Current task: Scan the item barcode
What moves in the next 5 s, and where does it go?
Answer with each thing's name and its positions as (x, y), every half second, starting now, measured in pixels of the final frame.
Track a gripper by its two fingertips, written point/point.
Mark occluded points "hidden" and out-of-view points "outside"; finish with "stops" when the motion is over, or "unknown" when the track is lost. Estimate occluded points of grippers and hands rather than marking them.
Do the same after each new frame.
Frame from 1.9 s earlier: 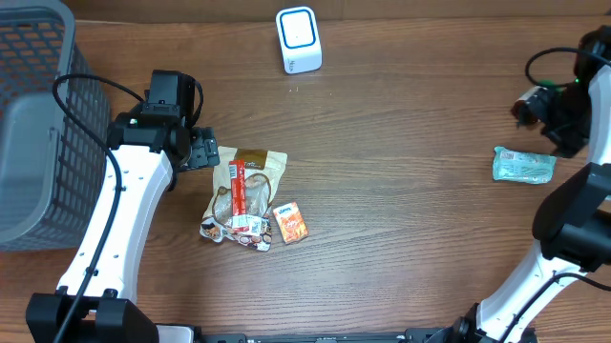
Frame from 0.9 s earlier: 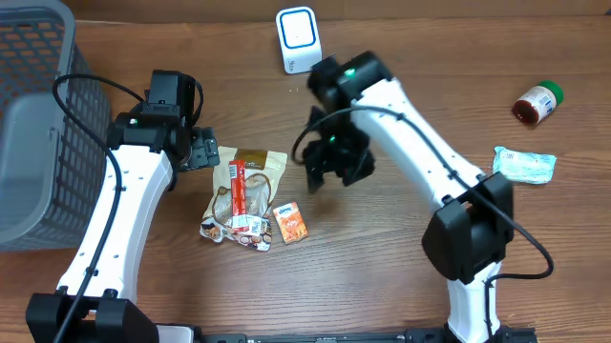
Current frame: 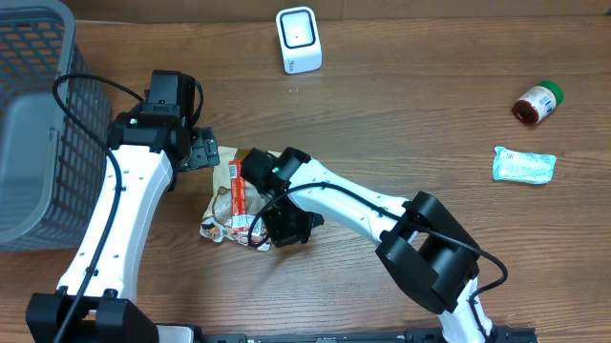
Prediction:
small orange tissue pack: hidden hidden (297, 207) (295, 204) (291, 193) (283, 180) (281, 177) (282, 177) (282, 171) (283, 164) (284, 163)
robot's right gripper: (291, 243)/(291, 243) (319, 228)/(319, 228) (349, 212)/(349, 212) (320, 233)/(320, 233) (307, 212)/(307, 212) (303, 174)/(303, 174) (308, 154)/(310, 154) (291, 200)/(291, 200) (299, 189)/(299, 189) (307, 147)/(308, 147) (294, 139)/(310, 141)

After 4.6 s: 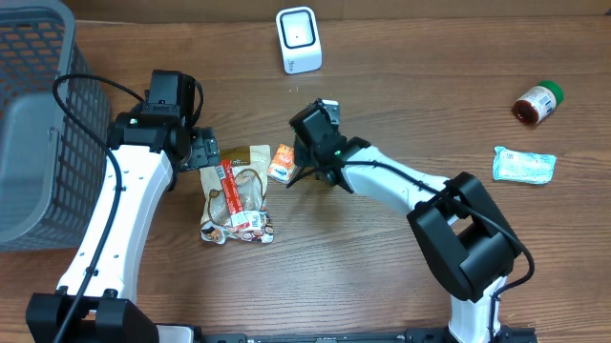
small orange tissue pack: (284, 163) (284, 163) hidden hidden (322, 159) (322, 160) hidden hidden hidden (323, 160) (323, 160)
robot's right gripper: (309, 144)/(312, 145) (286, 144)/(302, 145) (267, 168)/(283, 169) (284, 179)/(301, 179) (309, 171)/(328, 172) (316, 155)/(337, 156) (301, 159)/(330, 153) (302, 160)/(323, 155) (305, 157)/(321, 154) (311, 163)/(322, 160) (309, 164)/(322, 161)

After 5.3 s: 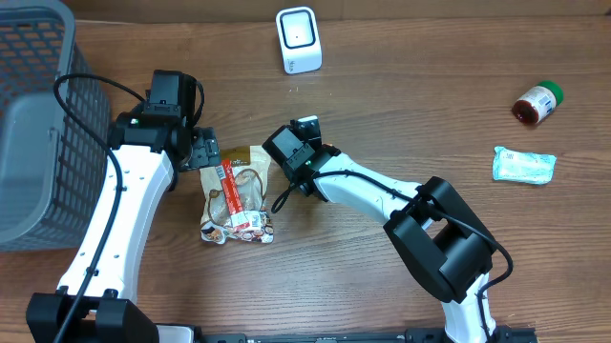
small orange tissue pack: (323, 160) (322, 140) (319, 153) (320, 165) (326, 170) (326, 170) (327, 170) (330, 170) (331, 170) hidden hidden
robot's right gripper: (314, 164)/(319, 163) (314, 149)/(314, 149) (320, 152)/(320, 152) (324, 168)/(324, 168) (328, 168)/(328, 168) (327, 169)/(332, 170) (331, 166)/(338, 167) (337, 159)/(348, 162) (330, 161)/(359, 157) (321, 175)/(348, 167) (329, 174)/(336, 172)

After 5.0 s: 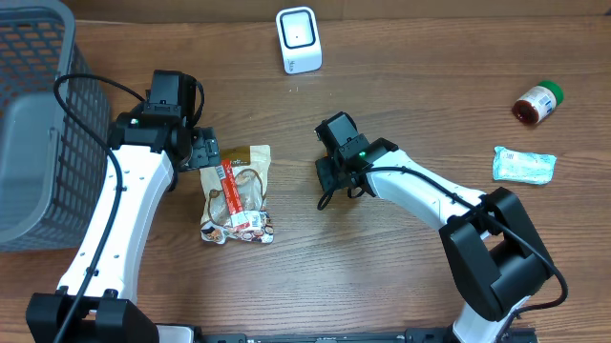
robot's right gripper: (329, 174)/(336, 172) (334, 180)/(340, 179) (323, 167)/(336, 163) (324, 175)/(344, 168) (322, 149)/(346, 143) (278, 166)/(297, 160) (253, 200)/(266, 194) (229, 214)/(242, 207) (231, 216)/(245, 208) (237, 214)/(244, 210) (248, 204)/(248, 204)

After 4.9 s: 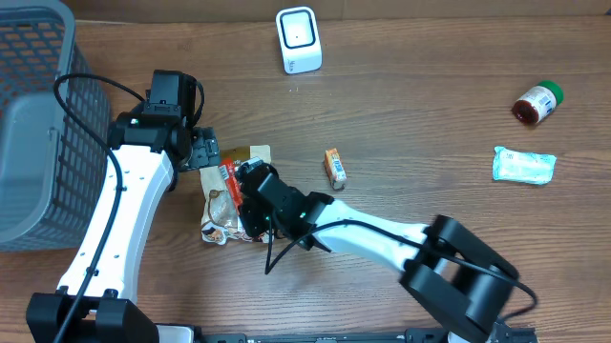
red stick sachet: (235, 191) (274, 174) (301, 162) (313, 118) (311, 53) (298, 34) (309, 23) (316, 30) (321, 39) (322, 38) hidden
robot's right gripper: (245, 209)/(245, 209) (282, 176)/(282, 176) (310, 183)/(310, 183) (327, 138)/(327, 138) (326, 74)/(326, 74) (321, 52)/(321, 52) (324, 36)/(324, 36) (336, 43)/(336, 43) (335, 55)/(335, 55) (337, 53)/(337, 53) (405, 80)/(405, 80)

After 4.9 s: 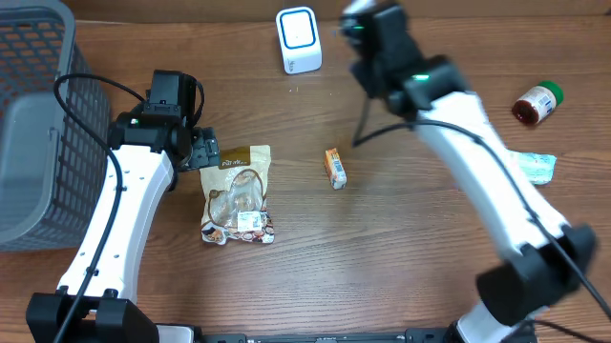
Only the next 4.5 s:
small orange tissue pack: (335, 169) (335, 169) (329, 171) (322, 174) (315, 177) (313, 177) (313, 177) (312, 178) (316, 175) (314, 160)
robot's right gripper: (382, 57)/(382, 57) (463, 140)/(465, 140) (450, 139)/(470, 146) (365, 162)/(375, 163) (317, 177)/(327, 175) (311, 176)/(325, 173) (316, 175)/(329, 172) (318, 182)/(328, 182) (322, 183)/(322, 183) (329, 157)/(329, 157)

